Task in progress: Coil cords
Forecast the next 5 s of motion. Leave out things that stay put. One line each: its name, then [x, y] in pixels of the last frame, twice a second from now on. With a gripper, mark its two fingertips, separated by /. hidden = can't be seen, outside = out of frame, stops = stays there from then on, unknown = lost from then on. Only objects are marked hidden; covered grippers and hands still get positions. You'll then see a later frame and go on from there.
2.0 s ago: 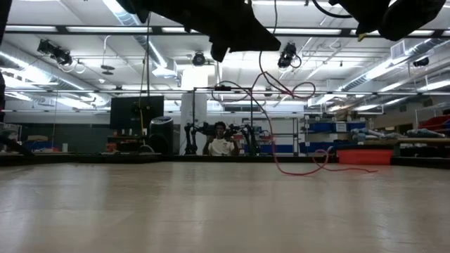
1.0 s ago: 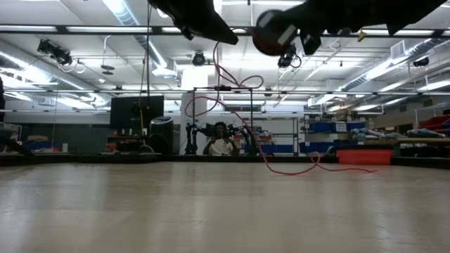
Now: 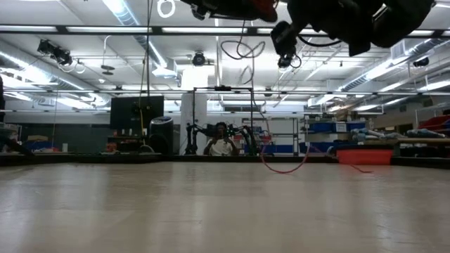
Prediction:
red cord: [262, 95] [277, 84] [283, 81] [297, 102] [313, 119] [309, 116] [302, 118] [299, 123] [300, 144] [297, 144] [296, 143]
red and black cord spool: [266, 4] hidden hidden hidden hidden hidden hidden hidden hidden [283, 13] [290, 33]
robot's left gripper: [254, 17]/[258, 16] [267, 16]/[271, 14] [272, 7]/[276, 3] [284, 37]/[287, 36] [283, 45]/[283, 45] [279, 41]/[281, 40] [262, 42]/[265, 41] [258, 43]/[260, 42] [259, 44]/[259, 44] [256, 48]/[256, 48] [254, 39]/[254, 39]
robot's right gripper: outside outside outside outside outside outside outside outside outside [294, 3]/[294, 3] [299, 11]/[299, 12]

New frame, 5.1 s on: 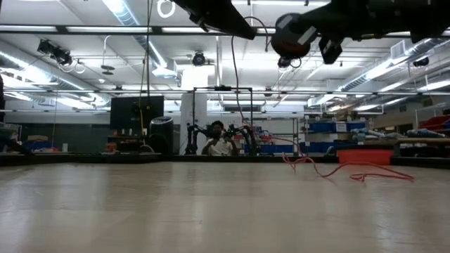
red cord: [296, 143] [301, 139] [302, 138] [302, 141] [302, 136] [290, 129] [278, 122] [269, 112] [285, 95] [288, 88] [246, 98]
red and black cord spool: [291, 37] [299, 0] hidden hidden hidden hidden hidden hidden hidden hidden [294, 0]
robot's left gripper: [254, 37]/[254, 37] [268, 9]/[268, 9] [269, 10]/[269, 10] [276, 15]/[276, 15] outside [267, 18]/[267, 18] outside outside outside outside outside
robot's right gripper: [299, 21]/[299, 21] outside outside outside outside outside outside outside outside outside outside

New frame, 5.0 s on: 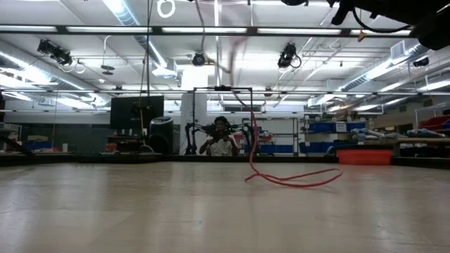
red cord: [246, 98] [212, 111] [202, 116] [220, 116] [235, 114] [250, 111] [262, 110] [263, 114] [264, 118] [264, 118] [266, 123]
red and black cord spool: [294, 0] [300, 5] [309, 15] [323, 41] hidden hidden hidden hidden hidden hidden hidden
robot's left gripper: outside [201, 4]/[201, 4] [185, 30]/[185, 30] [192, 25]/[192, 25] outside outside [272, 1]/[272, 1] [283, 11]/[283, 11] outside [275, 3]/[275, 3] [272, 18]/[272, 18]
robot's right gripper: outside outside outside [331, 33]/[330, 33] [349, 31]/[349, 31] outside outside outside outside outside outside

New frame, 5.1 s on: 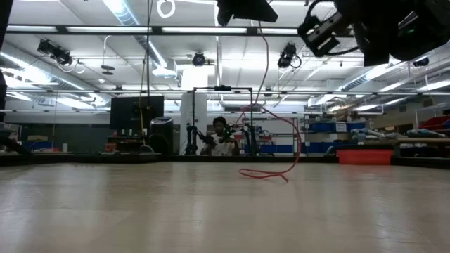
red cord: [266, 124] [267, 131] [266, 131] [267, 128] [272, 129] [267, 130] [267, 131] [268, 131] [276, 134] [292, 141] [295, 144]
robot's left gripper: [275, 20]/[275, 20] [284, 35]/[284, 35] [293, 19]/[293, 19] [295, 16]/[295, 16] [291, 26]/[291, 26] [281, 43]/[281, 43] [289, 49]/[289, 49] [281, 61]/[286, 53] [258, 92]/[262, 85] [270, 87]/[273, 76] [272, 19]/[280, 8]

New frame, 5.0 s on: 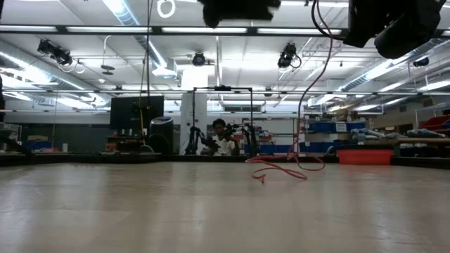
red cord: [295, 144] [296, 143] [299, 139] [302, 137] [299, 139] [298, 142] [291, 146] [281, 148] [274, 146] stops
robot's left gripper: [272, 19]/[280, 8] outside outside outside outside outside outside outside [260, 4]/[260, 4] [258, 19]/[262, 16] [257, 19]/[261, 17]

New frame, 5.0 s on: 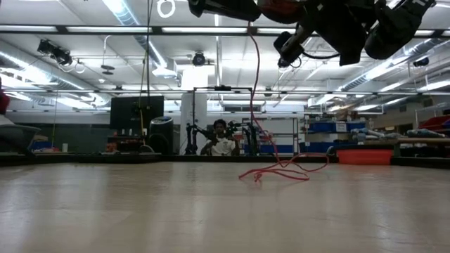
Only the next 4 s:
red cord: [272, 145] [285, 144] [298, 142] [311, 141] [301, 142] [291, 143] [284, 144] [280, 142] [280, 142]
red and black cord spool: [282, 4] [291, 6] [299, 8] [308, 11] [305, 16] [302, 22] [297, 23] [289, 17] [285, 17]
robot's left gripper: [257, 19]/[261, 17] [254, 15]/[258, 13] [249, 24]/[255, 25] [251, 17]/[256, 17] outside [270, 11]/[274, 2] [270, 21]/[274, 10] [269, 21]/[273, 11] [271, 16]/[271, 16]
robot's right gripper: outside outside outside outside outside outside [310, 14]/[310, 14] [298, 5]/[297, 5] outside

